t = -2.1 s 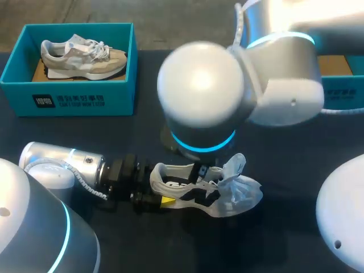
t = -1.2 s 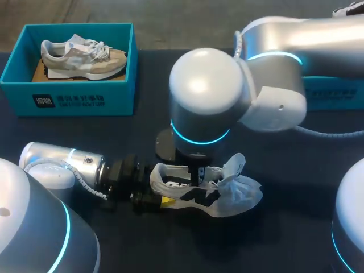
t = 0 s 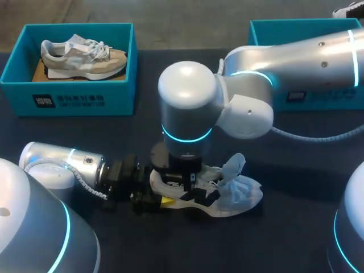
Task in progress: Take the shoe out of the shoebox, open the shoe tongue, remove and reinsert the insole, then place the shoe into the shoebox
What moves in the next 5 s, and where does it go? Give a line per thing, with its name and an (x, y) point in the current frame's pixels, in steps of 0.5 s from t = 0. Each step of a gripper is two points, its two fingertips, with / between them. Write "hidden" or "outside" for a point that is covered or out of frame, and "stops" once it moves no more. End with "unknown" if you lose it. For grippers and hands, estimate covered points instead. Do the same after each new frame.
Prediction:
robot's right gripper: (187, 182)/(187, 182) (200, 185)/(200, 185) (207, 185)/(208, 180) (205, 189)/(206, 181) (206, 194)/(207, 189) (203, 196)/(203, 195) (199, 190)/(199, 189) (202, 187)/(202, 186) (199, 183)/(199, 182) (204, 184)/(204, 183) (202, 185)/(203, 174)

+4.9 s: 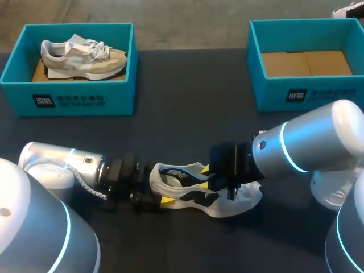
robot's right gripper: (203, 184)/(204, 176) (196, 184)/(198, 173) (188, 181)/(190, 171) (186, 174)/(186, 172) (183, 168)/(183, 168) (188, 158)/(188, 158) (185, 169)/(189, 156) (182, 174)/(187, 164) (182, 179)/(187, 170) (187, 181)/(191, 173) (187, 179)/(188, 178)

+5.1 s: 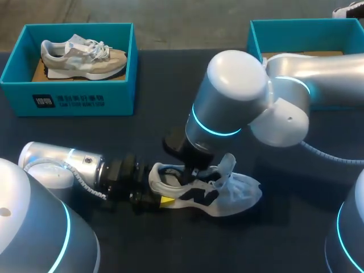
black insole with white logo: (205, 185) (205, 184) (205, 183) (204, 183) (203, 183) (202, 184) (202, 183) (202, 183) (201, 183) (200, 184) (194, 179)
robot's right gripper: (186, 178)/(186, 177) (189, 175)/(190, 174) (191, 173)/(191, 172) (189, 175)/(189, 174) (187, 179)/(186, 172) (186, 178)/(186, 169) (192, 182)/(191, 172) (187, 180)/(187, 171) (184, 181)/(184, 173) (182, 180)/(182, 177) (175, 172)/(175, 171)

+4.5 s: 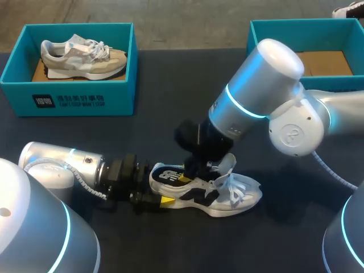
black insole with white logo: (200, 184) (194, 179) (190, 174) (182, 160) (185, 147) (191, 130) (197, 113) (215, 101) (236, 89) (247, 91) (257, 100)
robot's right gripper: (182, 180)/(182, 177) (175, 172)/(175, 171) (175, 170)/(175, 169) (162, 150)/(162, 149) (172, 140)/(172, 139) (165, 121)/(165, 121) (180, 97)/(180, 97) (200, 90)/(200, 89) (229, 71)/(229, 71) (243, 76)/(243, 75) (254, 80)/(254, 80)

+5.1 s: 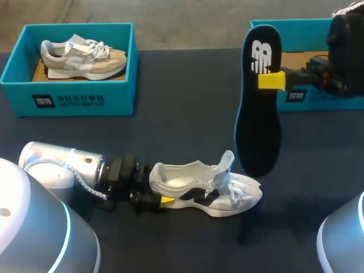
black insole with white logo: (259, 102) (272, 110) (274, 112) (270, 111) (265, 109) (261, 107) stops
robot's left gripper: (177, 177)/(174, 200) (177, 177)/(174, 200) (177, 177)/(174, 200) (177, 177)/(174, 200) (177, 177)/(174, 200) (177, 177)/(174, 200) (171, 177)/(167, 202) (160, 175)/(154, 200) (159, 170)/(153, 195) (156, 169)/(151, 194) (154, 169)/(148, 194)
robot's right gripper: (258, 82)/(257, 81) (273, 91)/(273, 91) (273, 91)/(273, 91) (271, 92)/(271, 91) (264, 87)/(264, 87) (260, 85)/(260, 85) stops

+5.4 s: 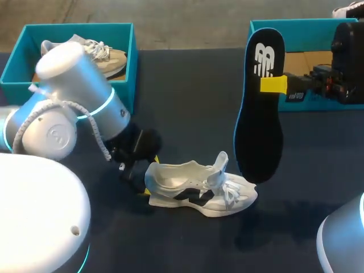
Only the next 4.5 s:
white sneaker with black logo: (201, 189) (201, 189) (201, 189) (201, 189) (201, 189) (201, 189) (201, 188) (201, 187) (190, 182) (179, 177)
robot's left gripper: (155, 168)/(148, 194) (157, 167)/(149, 193) (162, 165)/(154, 191) (171, 146)/(161, 173) (184, 144)/(177, 170) (197, 155)/(191, 180) (197, 164)/(194, 177) (197, 171)/(196, 172) (193, 162)/(193, 163) (184, 159)/(183, 160)

